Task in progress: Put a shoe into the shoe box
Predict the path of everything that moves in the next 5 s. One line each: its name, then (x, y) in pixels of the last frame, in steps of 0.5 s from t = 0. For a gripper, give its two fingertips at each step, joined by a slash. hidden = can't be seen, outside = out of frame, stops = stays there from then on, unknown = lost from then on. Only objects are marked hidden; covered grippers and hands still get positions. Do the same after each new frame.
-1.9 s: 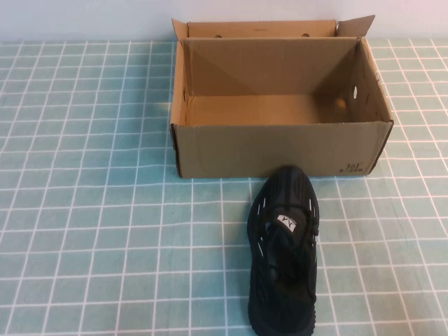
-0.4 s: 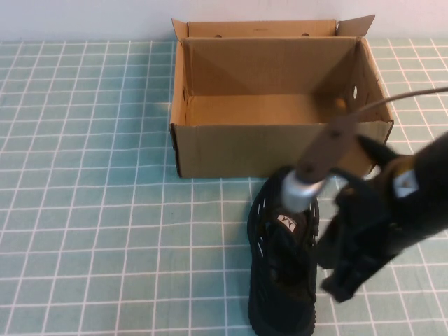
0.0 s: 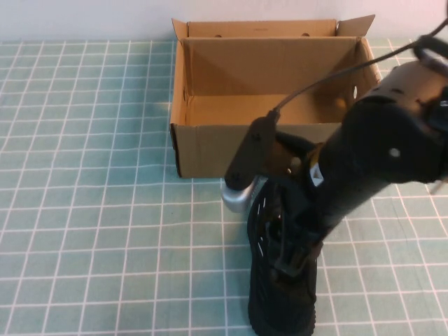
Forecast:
black sneaker: (283, 252) (283, 252) (283, 252) (284, 253) (282, 252) (281, 252) (281, 252) (288, 249) (317, 240) (325, 227) (320, 199)
robot's right gripper: (273, 249)/(287, 220) (271, 226)/(286, 199) (267, 232)/(286, 203) (280, 230)/(297, 201) (283, 225)/(300, 200) (284, 234)/(300, 209) (287, 230)/(294, 219) (289, 224)/(290, 224) (337, 189)/(337, 189) (341, 186)/(342, 185) (333, 134)/(333, 133)

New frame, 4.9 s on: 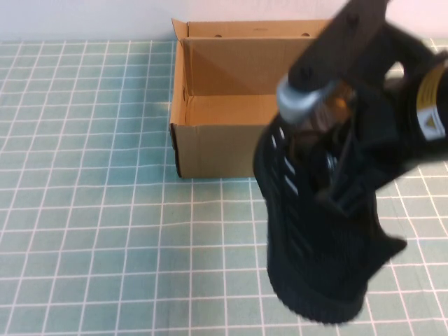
black sneaker: (319, 207) (321, 171) (292, 150) (277, 114) (278, 114) (279, 113) (279, 112) (278, 112) (279, 109) (282, 103) (267, 125)
robot's left gripper: outside outside (91, 170)/(91, 170) (211, 112)/(219, 119) (256, 96)/(305, 143) (262, 79)/(318, 116) (266, 94)/(319, 129) (252, 93)/(304, 124) (255, 101)/(292, 121) (260, 102)/(271, 109) (255, 114)/(260, 118)
robot's right gripper: (334, 151)/(335, 151) (341, 118)/(342, 117) (308, 96)/(309, 96) (295, 54)/(296, 54) (295, 53)/(296, 53) (291, 56)/(292, 55) (289, 57)/(290, 56) (288, 57)/(289, 57) (288, 57)/(289, 57) (288, 57)/(289, 57) (273, 61)/(290, 53)

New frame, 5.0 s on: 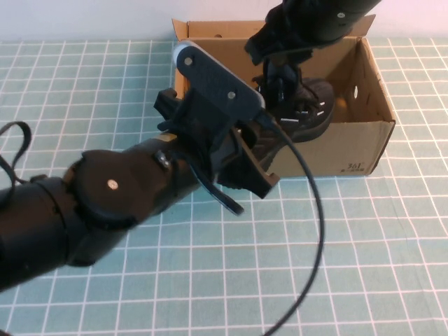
black sneaker: (267, 125) (258, 106) (262, 75) (266, 54) (268, 69) (269, 80) (270, 87) (267, 98) (264, 102) stops
robot's left gripper: (255, 114)/(260, 118) (236, 89)/(239, 92) (211, 10)/(214, 14) (236, 27)/(237, 30) (244, 44)/(245, 46) (246, 59)/(248, 62) (244, 69)/(246, 71) (235, 62)/(244, 74) (211, 25)/(230, 26) (218, 66)/(240, 72) (208, 78)/(230, 83)
robot's right gripper: (273, 61)/(290, 53) (333, 58)/(343, 54) (426, 174)/(428, 173) (427, 221)/(429, 221) (420, 217)/(420, 217) (416, 220)/(417, 220) (414, 222)/(414, 222) (412, 224)/(412, 224) stops

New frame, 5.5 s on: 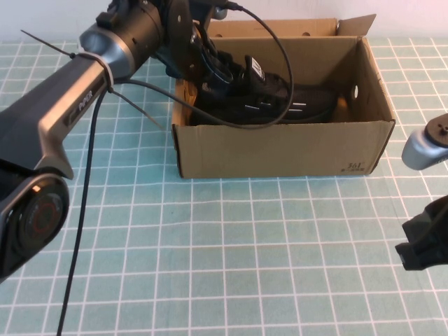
open cardboard shoe box: (281, 101) (280, 101) (279, 102) (281, 101) (285, 101) (290, 101) stops
robot's left gripper: (202, 76)/(224, 81) (197, 89)/(217, 94) (205, 89)/(214, 91) (212, 83)/(214, 84) (217, 67)/(219, 68) (216, 69)/(231, 74) (213, 44)/(233, 50) (199, 62)/(208, 64) (178, 39)/(179, 39) (84, 90)/(84, 90) outside
robot's right gripper: (409, 236)/(409, 236) (407, 233)/(407, 233) (406, 233)/(406, 233) (406, 233)/(406, 233) (405, 234)/(405, 234) (401, 237)/(401, 237) (401, 237)/(401, 237) (417, 227)/(418, 227) outside outside outside

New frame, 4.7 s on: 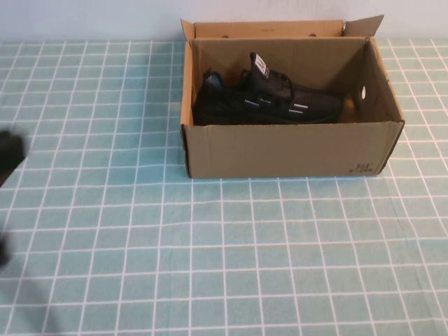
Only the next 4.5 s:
robot's left gripper: (17, 141)/(17, 141) outside (31, 299)/(31, 299) (35, 309)/(35, 309) (35, 310)/(35, 310) (35, 310)/(35, 310) (35, 310)/(35, 310) (35, 310)/(35, 310) (35, 310)/(35, 310) outside

